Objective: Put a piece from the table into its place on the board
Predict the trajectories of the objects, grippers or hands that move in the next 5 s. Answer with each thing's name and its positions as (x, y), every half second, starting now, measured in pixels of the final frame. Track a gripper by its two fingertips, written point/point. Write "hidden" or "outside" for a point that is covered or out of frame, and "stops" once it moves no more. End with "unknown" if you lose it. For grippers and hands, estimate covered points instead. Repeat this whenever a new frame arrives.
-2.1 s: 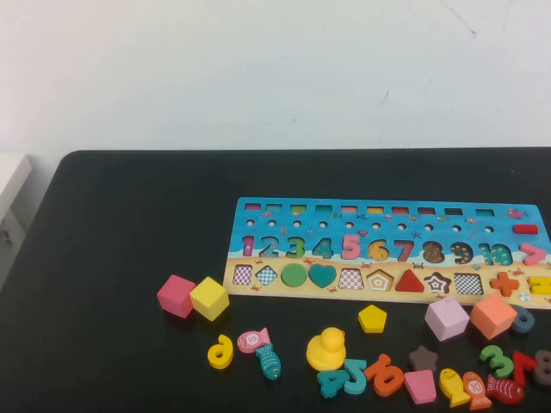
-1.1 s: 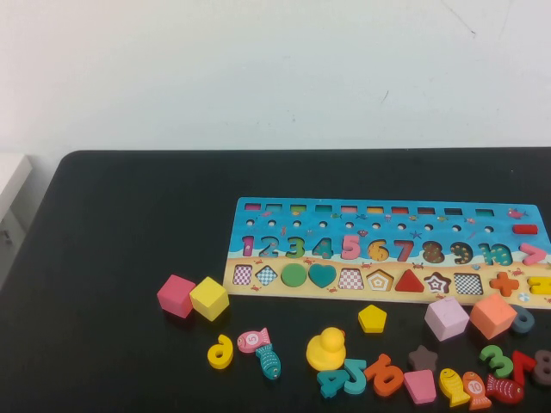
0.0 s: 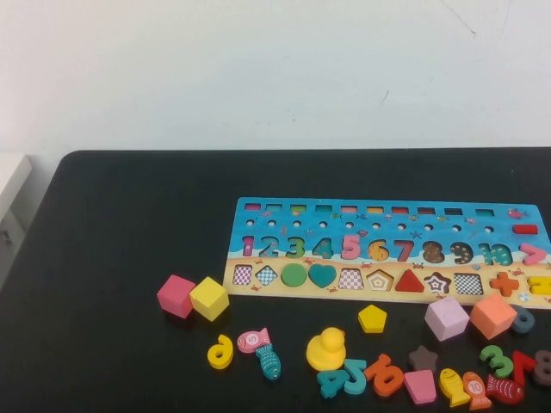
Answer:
yellow pentagon piece: (372, 319) (372, 319) (372, 319) (372, 319) (372, 319) (372, 319) (372, 319) (372, 319) (372, 319) (374, 319) (384, 303)
robot's right gripper: outside outside outside outside (391, 274)/(393, 273) (395, 288)/(398, 286) (369, 300)/(404, 288) (352, 319)/(387, 310) (356, 321)/(388, 312) (359, 325)/(386, 317) (376, 302)/(402, 291)

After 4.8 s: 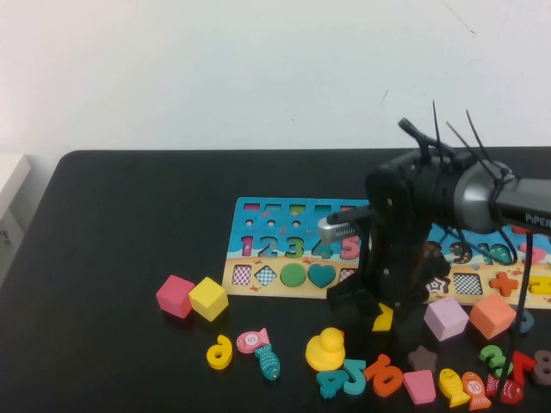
yellow pentagon piece: (381, 317) (388, 283) (384, 275) (381, 278) (381, 279) (382, 280) (388, 269) (390, 272) (389, 278) stops
robot's right gripper: (366, 323)/(393, 314) (376, 279)/(401, 267) (371, 280)/(396, 270) (368, 284)/(394, 277) (368, 285)/(395, 279) (369, 284)/(396, 279) (374, 271)/(402, 265) (376, 276)/(403, 270) (376, 285)/(402, 278) stops

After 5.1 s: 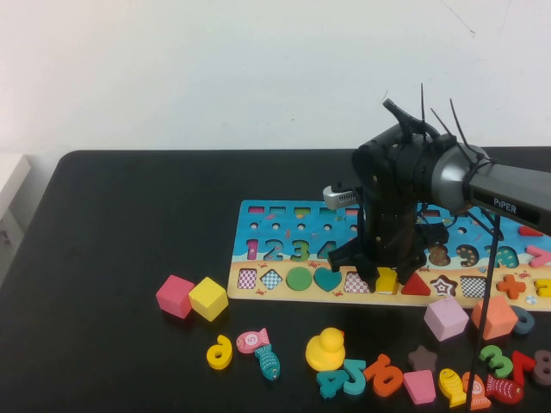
robot's right gripper: (372, 285)/(399, 278) (374, 285)/(400, 276) (372, 286)/(401, 276) (368, 279)/(404, 267) (379, 244)/(382, 243) (385, 269)/(386, 268) (391, 268)/(392, 267) (381, 275)/(382, 274) (389, 249)/(390, 248) (404, 274)/(405, 273) (402, 290)/(403, 289)

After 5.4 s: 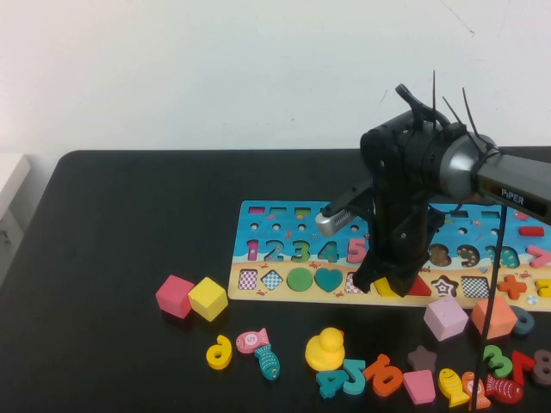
robot's right gripper: (400, 289)/(401, 288) (394, 282)/(395, 281) (391, 283)/(392, 282) (389, 286)/(389, 286) (383, 270)/(384, 269) (380, 294)/(381, 293) (383, 301)/(384, 300) (380, 278)/(381, 277) (390, 282)/(391, 281) (389, 236)/(390, 235) (460, 130)/(461, 129)

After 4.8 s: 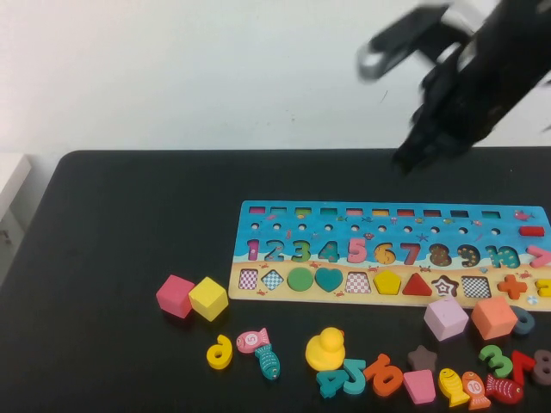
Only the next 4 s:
robot's right gripper: (417, 157)/(418, 156) (472, 120)/(474, 119) (511, 120)/(513, 119) outside outside outside outside outside outside

